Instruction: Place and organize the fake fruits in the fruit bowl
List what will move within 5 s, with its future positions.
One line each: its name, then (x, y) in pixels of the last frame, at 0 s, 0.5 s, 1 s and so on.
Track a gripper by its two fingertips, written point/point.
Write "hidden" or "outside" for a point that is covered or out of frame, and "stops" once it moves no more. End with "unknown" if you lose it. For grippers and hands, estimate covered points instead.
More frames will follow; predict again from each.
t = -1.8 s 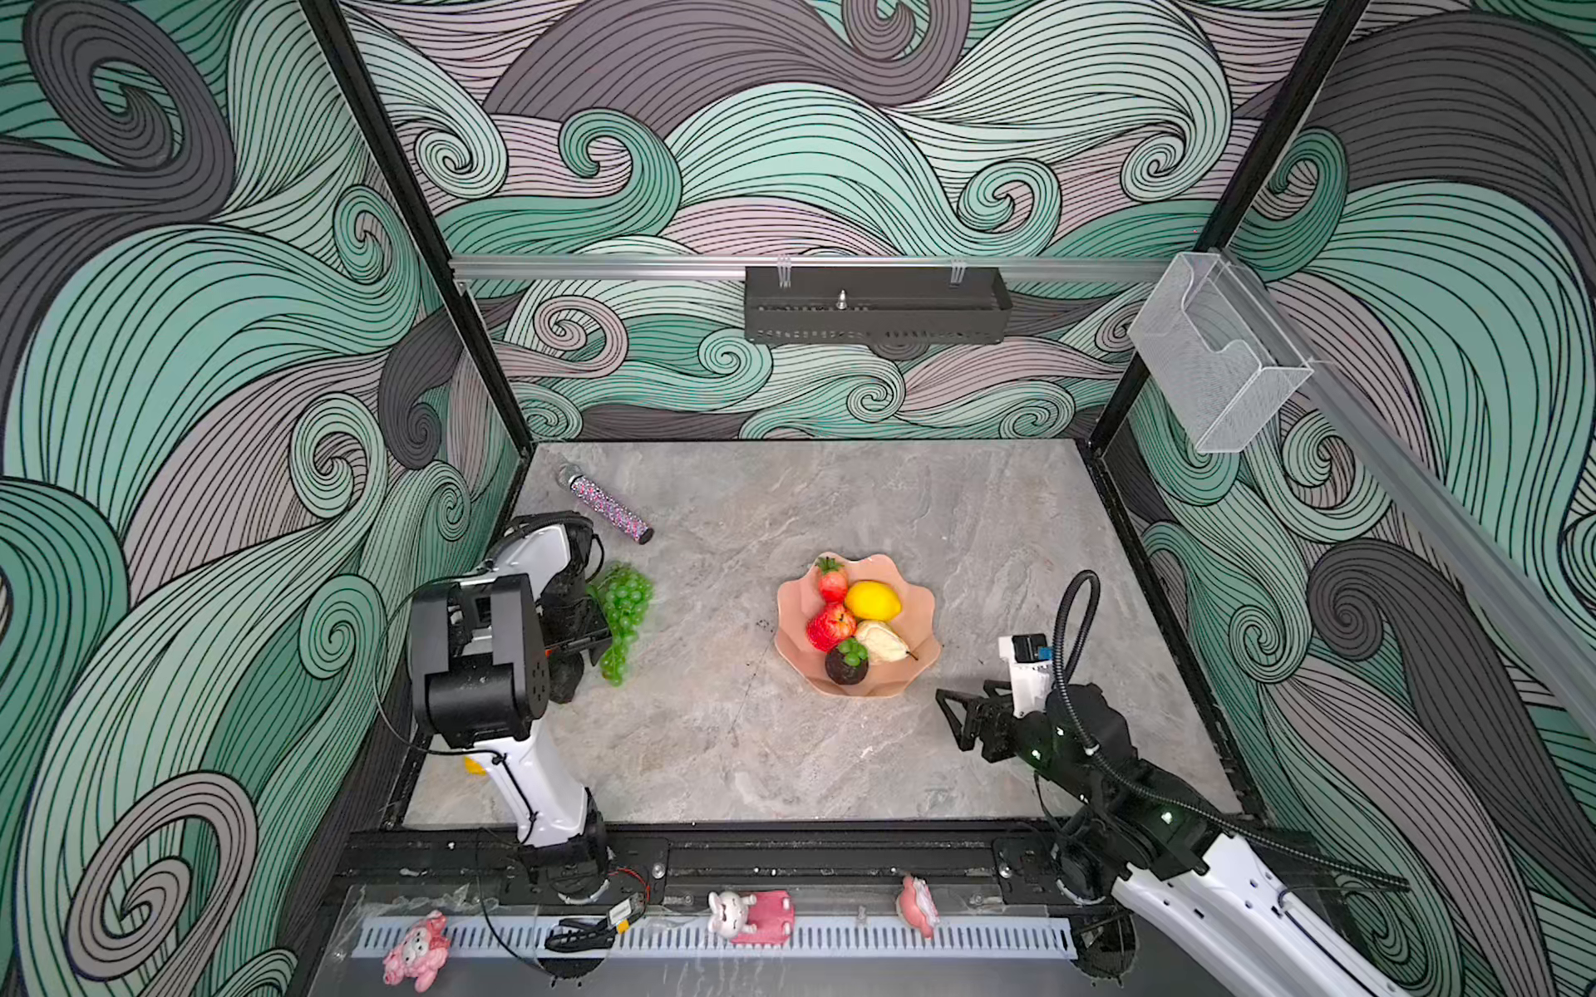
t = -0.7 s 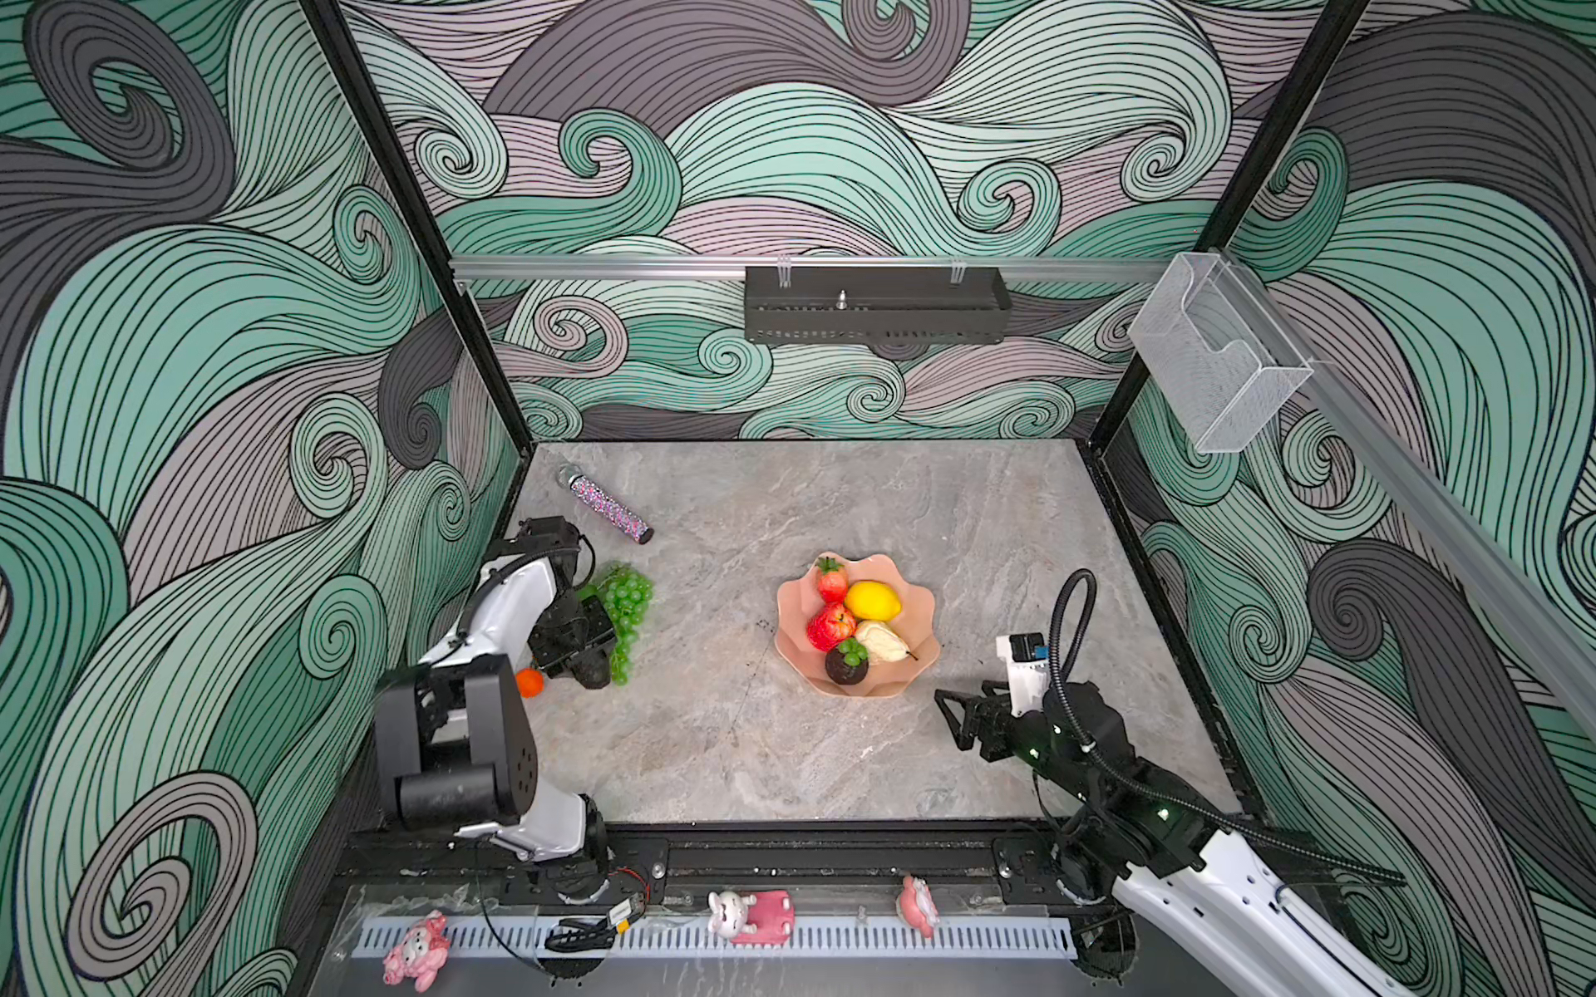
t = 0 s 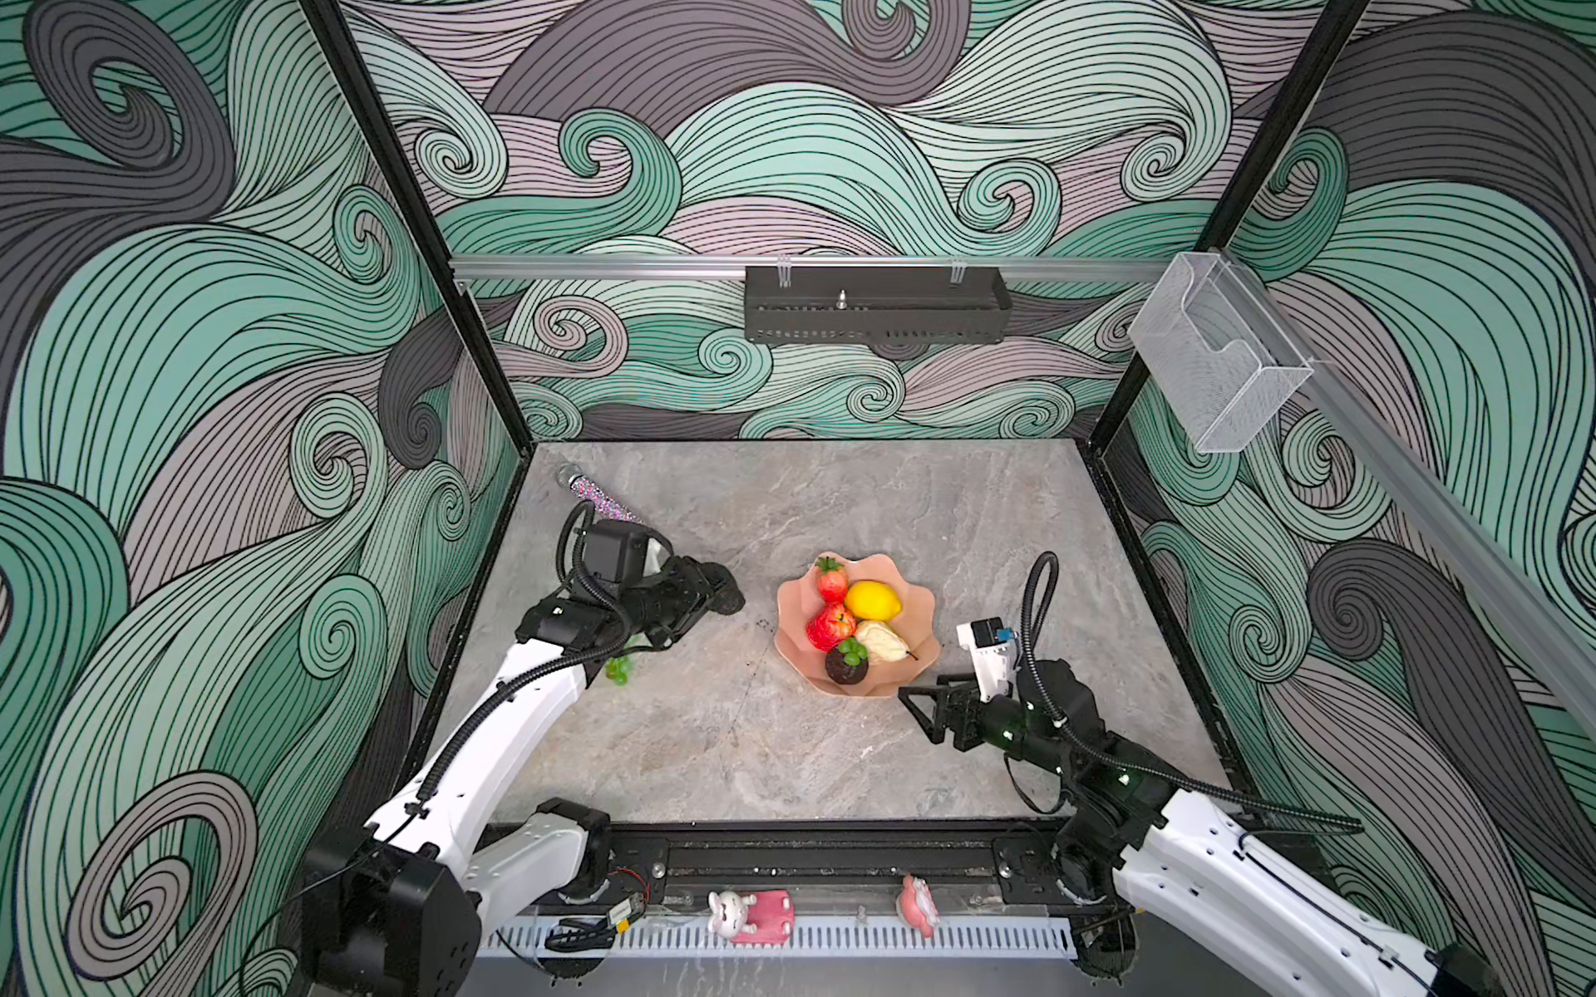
dark avocado: (721, 591) (803, 608) (838, 631) (850, 640) (856, 638) (861, 636) (867, 638) (844, 635) (810, 631) stops
robot's left gripper: (708, 606)/(727, 582) (790, 622)/(810, 605) (825, 642)/(847, 629) (838, 655)/(860, 642) (849, 655)/(871, 643) (854, 654)/(880, 641) (788, 630)/(834, 620) (619, 590)/(691, 585) (573, 605)/(651, 601) stops
robot's right gripper: (899, 693)/(936, 682) (867, 693)/(896, 670) (848, 681)/(879, 653) (840, 663)/(869, 636) (845, 659)/(872, 633) (856, 651)/(877, 634) (862, 654)/(887, 637) (826, 641)/(852, 625) (802, 642)/(831, 628) (794, 646)/(823, 631) (792, 649)/(824, 631)

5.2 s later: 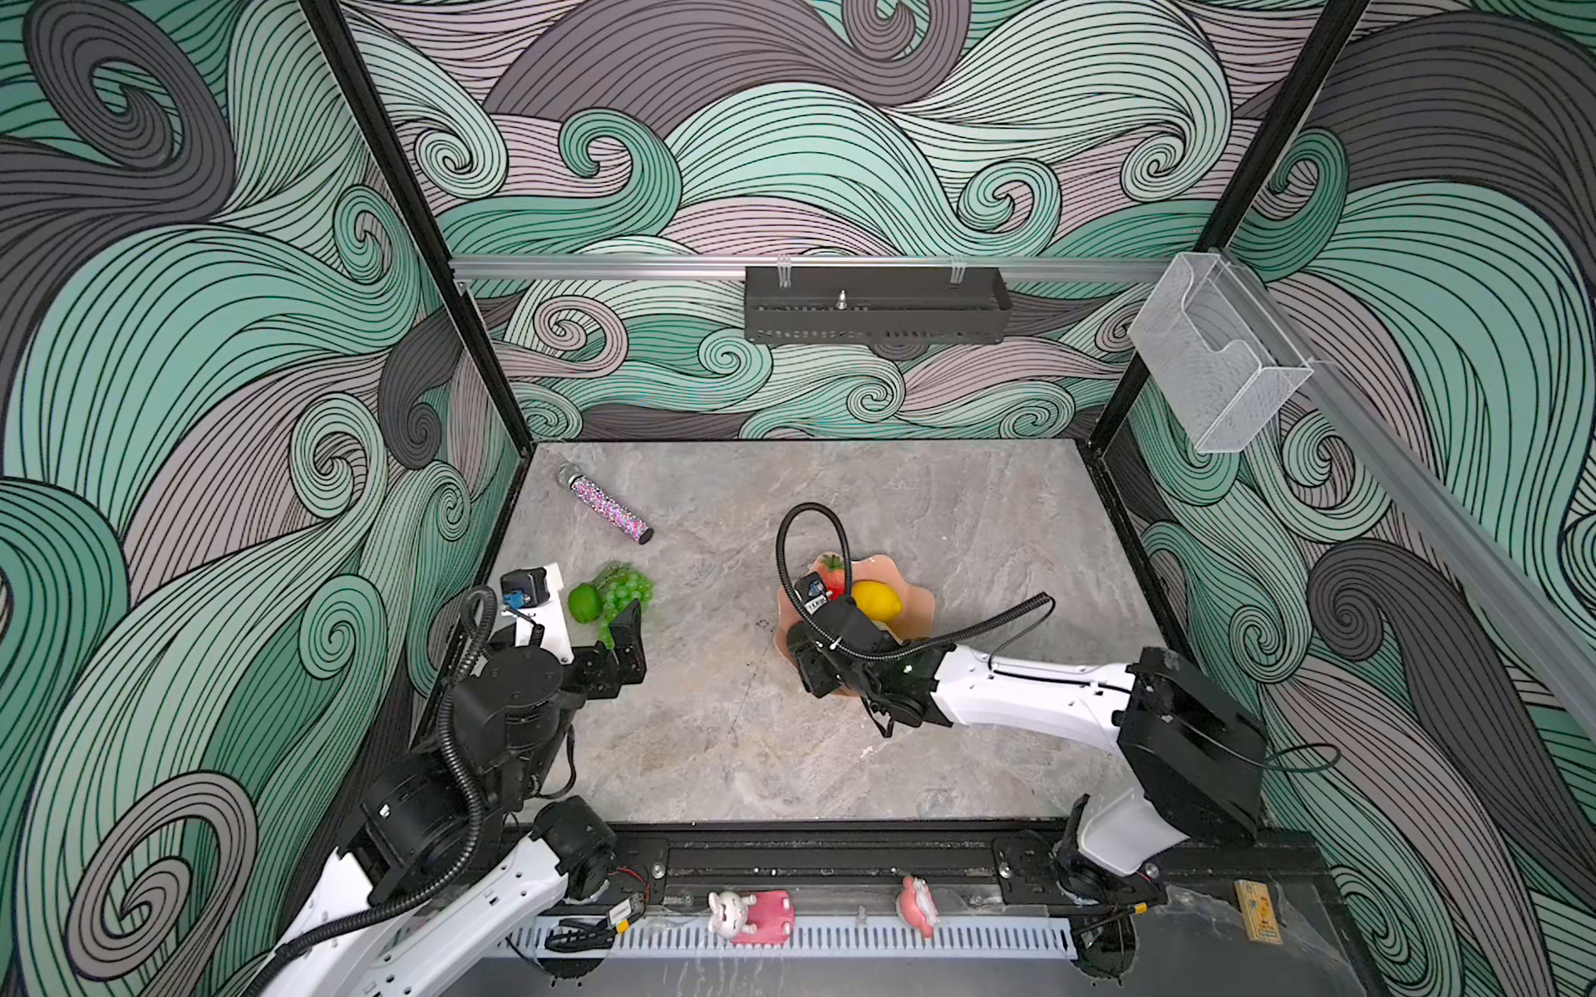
robot's left gripper: (561, 608)/(640, 602) (546, 613)/(625, 604) (542, 617)/(621, 603) (597, 629)/(665, 610) (551, 644)/(592, 608) (565, 628)/(600, 597) (569, 616)/(603, 587) (562, 623)/(596, 596) (560, 629)/(591, 603) (563, 629)/(587, 607) (588, 604)/(608, 578)
robot's right gripper: (791, 650)/(824, 631) (788, 650)/(821, 631) (799, 643)/(841, 615) (890, 688)/(936, 659) (925, 712)/(969, 688) (926, 711)/(970, 688) (925, 713)/(968, 690) (923, 711)/(966, 688) (922, 712)/(966, 689) (925, 710)/(967, 687) (937, 708)/(978, 689)

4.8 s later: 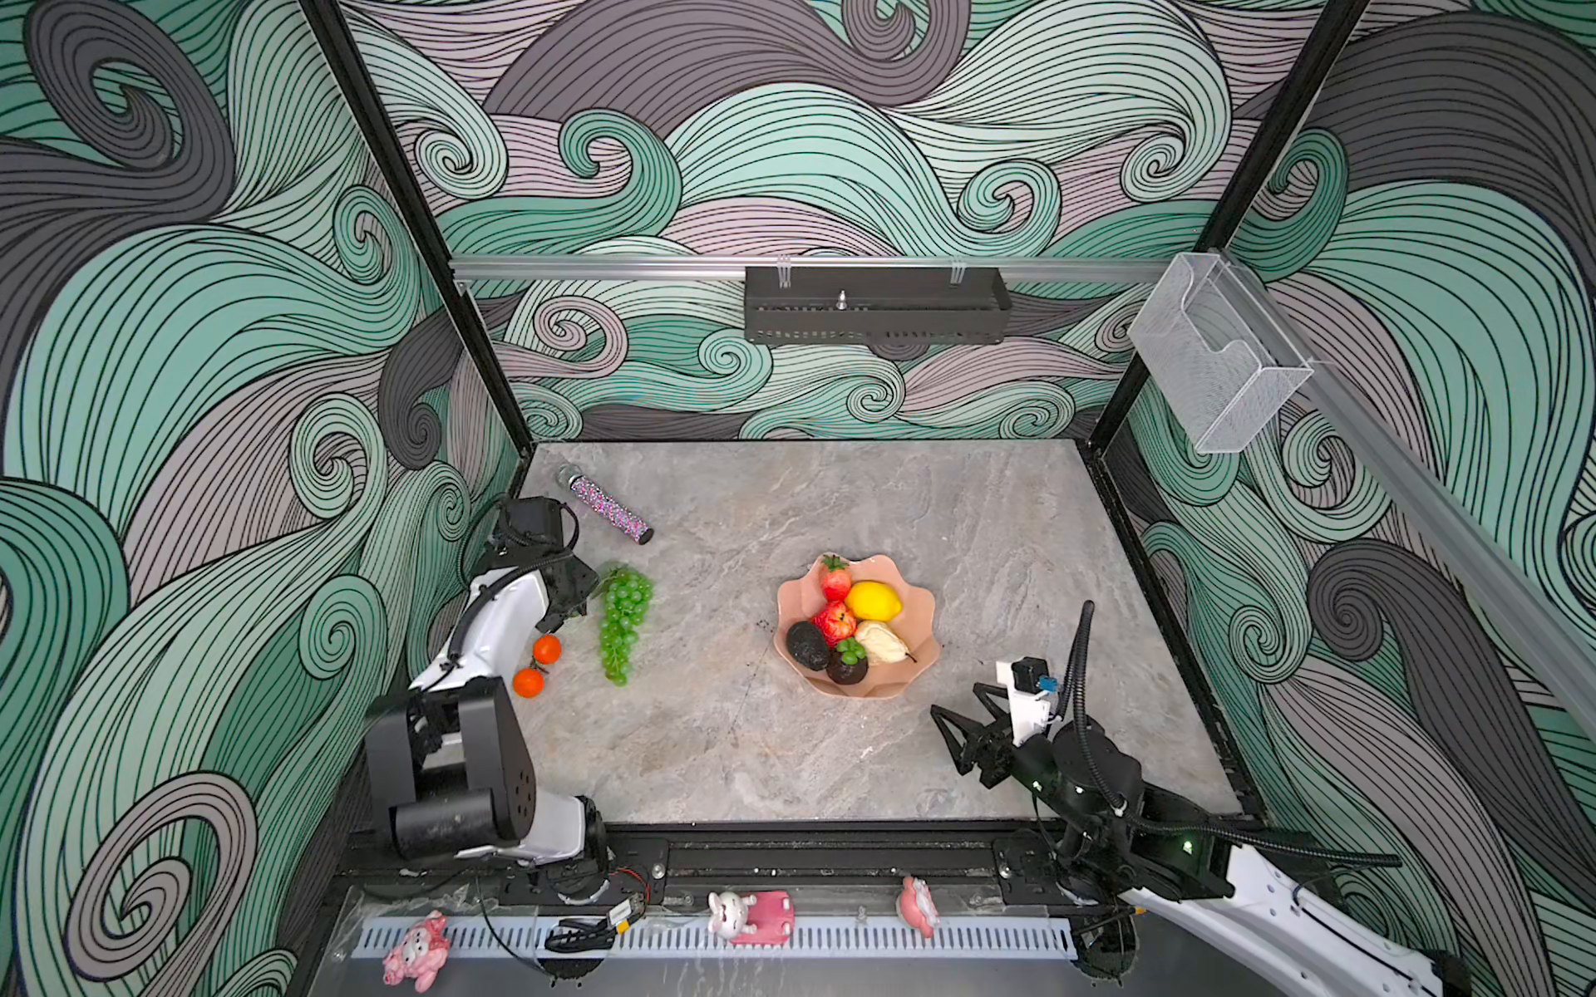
green lime: hidden (661, 598) (766, 618) (819, 649) (842, 656) (851, 655) (857, 653) (863, 651) (891, 615) (905, 606) (905, 595)
robot's left gripper: (559, 611)/(582, 586) (660, 604)/(679, 580) (767, 623)/(788, 603) (818, 655)/(842, 638) (835, 668)/(859, 653) (844, 670)/(870, 655) (847, 672)/(876, 657) (829, 658)/(875, 639) (682, 628)/(729, 605) (642, 647)/(696, 628) (636, 656)/(693, 638)
robot's right gripper: (933, 709)/(973, 688) (939, 699)/(980, 690) (879, 687)/(915, 682) (828, 687)/(865, 668) (825, 678)/(863, 661) (830, 669)/(864, 656) (836, 669)/(859, 661) (849, 669)/(870, 661) (882, 633)/(904, 627) (897, 620)/(919, 615) (900, 610)/(921, 607)

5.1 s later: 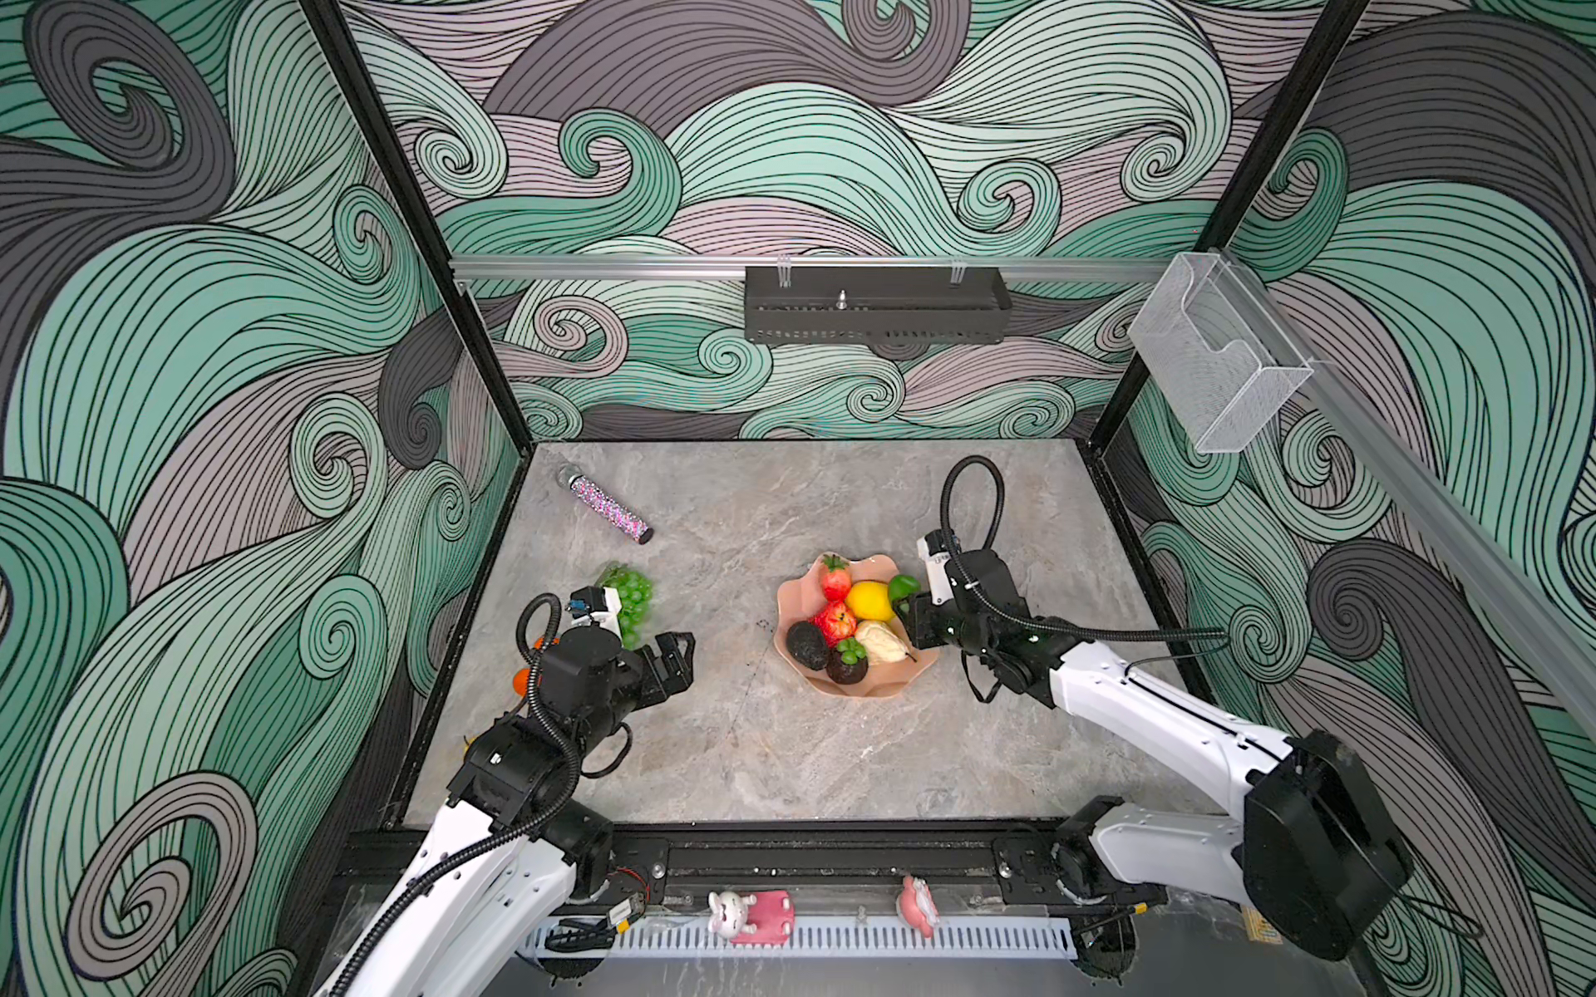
green lime: (905, 593) (835, 588) (821, 595) (807, 602) stops
robot's left gripper: (636, 657)/(693, 639) (635, 659)/(691, 640) (637, 668)/(693, 649) (638, 668)/(693, 650) (638, 669)/(694, 650) (617, 667)/(677, 644) (551, 667)/(615, 626) (472, 748)/(517, 682) (475, 776)/(502, 714) (484, 779)/(497, 721) (494, 771)/(498, 730)
robot's right gripper: (895, 604)/(916, 601) (828, 601)/(848, 593) (802, 602)/(822, 593) (796, 611)/(818, 601) (792, 616)/(821, 602) (819, 602)/(857, 586) (903, 674)/(949, 654) (923, 691)/(972, 674) stops

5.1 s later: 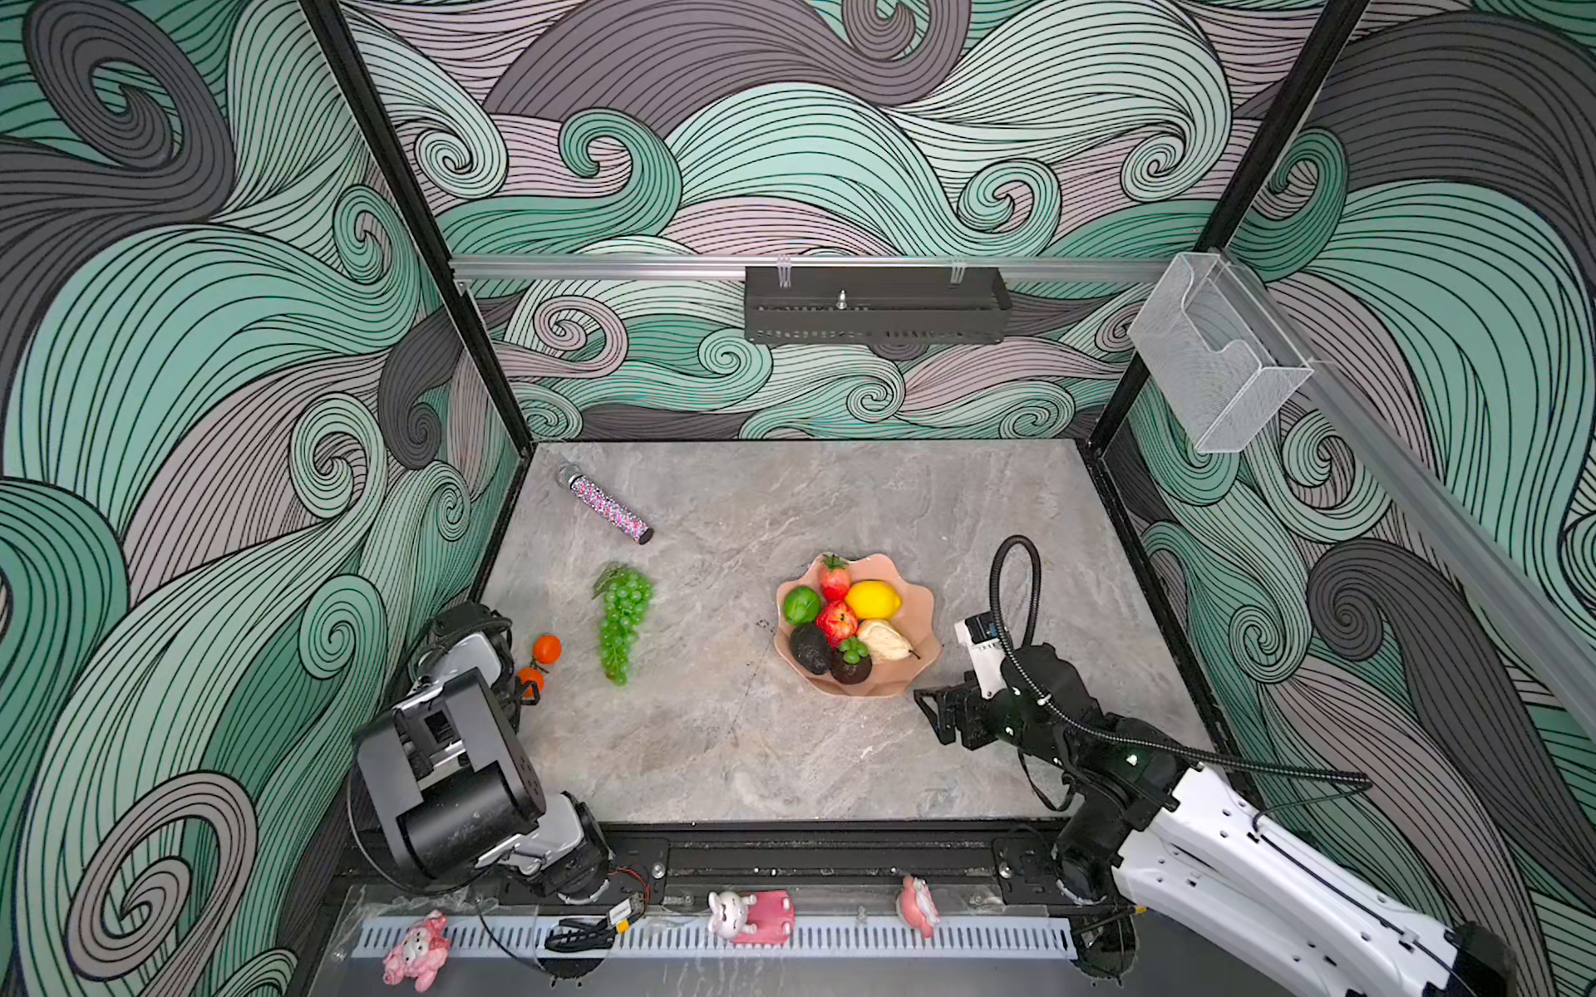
small yellow pear: hidden hidden hidden (696, 598) (772, 636) (848, 673) (858, 620) (860, 600) hidden hidden hidden
robot's left gripper: (494, 770)/(498, 729) (493, 756)/(498, 720) (540, 670)/(561, 637) (679, 614)/(712, 610) (802, 657)/(827, 680) (839, 679)/(858, 710) (848, 609)/(871, 635) (864, 566)/(888, 587) (840, 602)/(863, 624) (840, 599)/(869, 626) (838, 584)/(879, 620)
robot's right gripper: (917, 694)/(964, 677) (915, 696)/(964, 679) (916, 695)/(964, 678) (916, 683)/(965, 668) (898, 676)/(935, 652) (886, 684)/(916, 660) (925, 671)/(964, 653) (942, 686)/(983, 671) stops

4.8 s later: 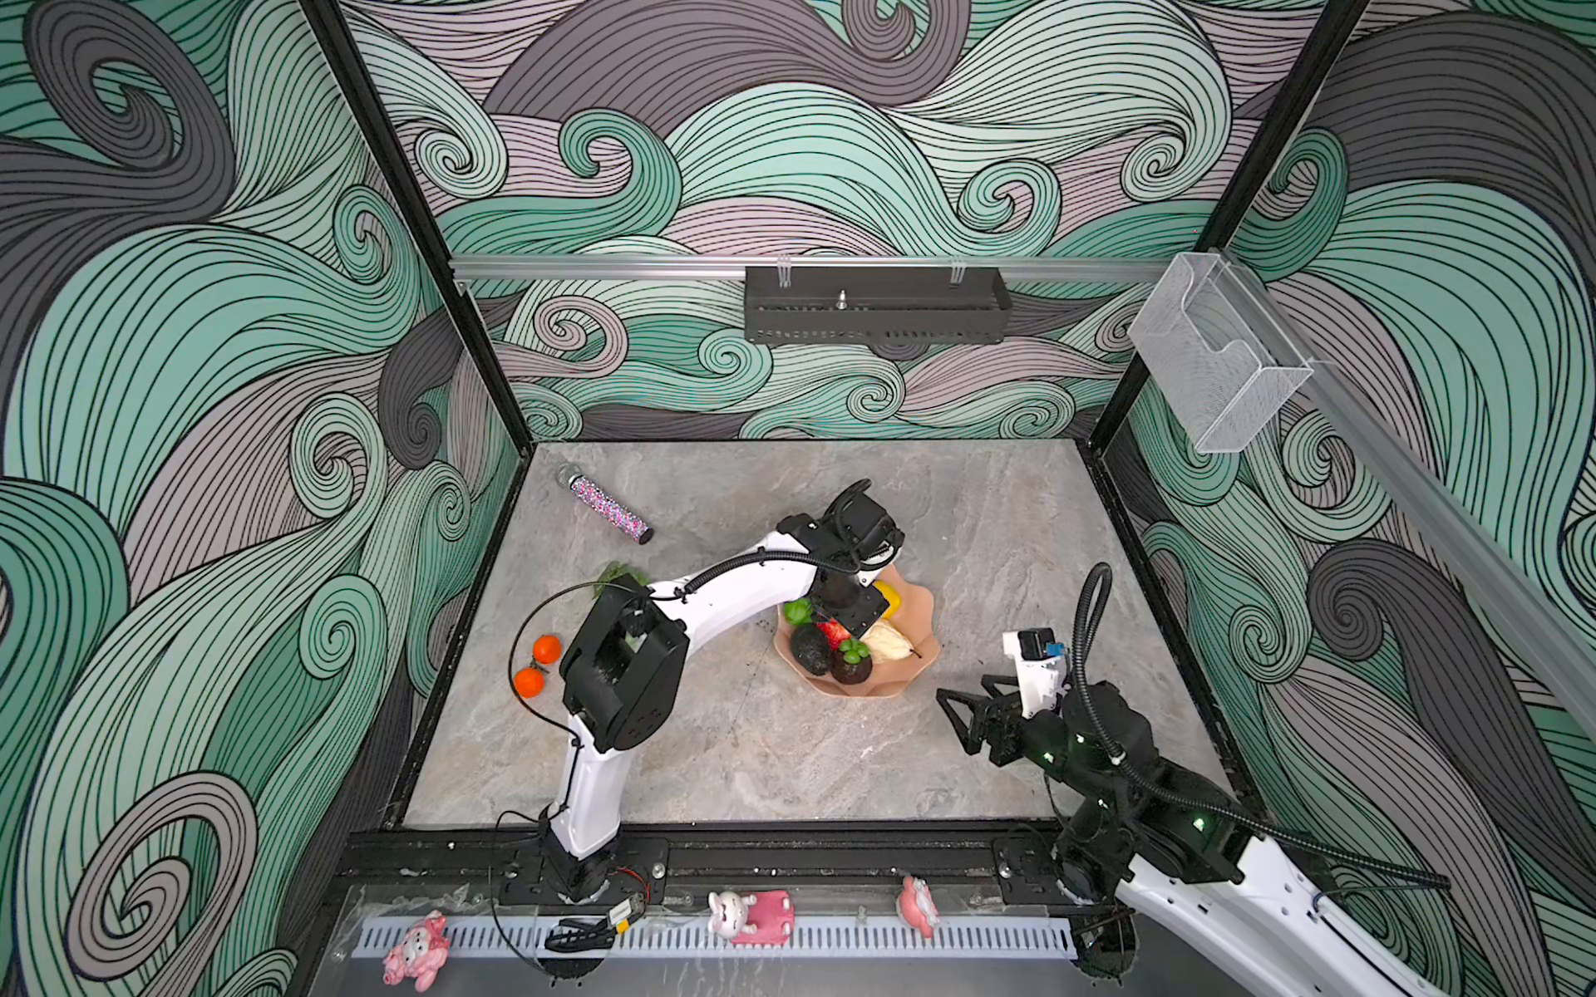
pair of small orange fruits: (539, 665) hidden hidden hidden hidden hidden (539, 662) (546, 654) (585, 623) (692, 561) (815, 587)
robot's left gripper: (841, 595)/(873, 624) (817, 582)/(862, 617) (645, 594)/(704, 590) (533, 662)/(593, 619) (511, 677)/(554, 631) (528, 657)/(567, 620) (547, 655)/(575, 627) (553, 646)/(570, 627) (570, 604)/(588, 585) (677, 533)/(699, 525) (819, 580)/(838, 588)

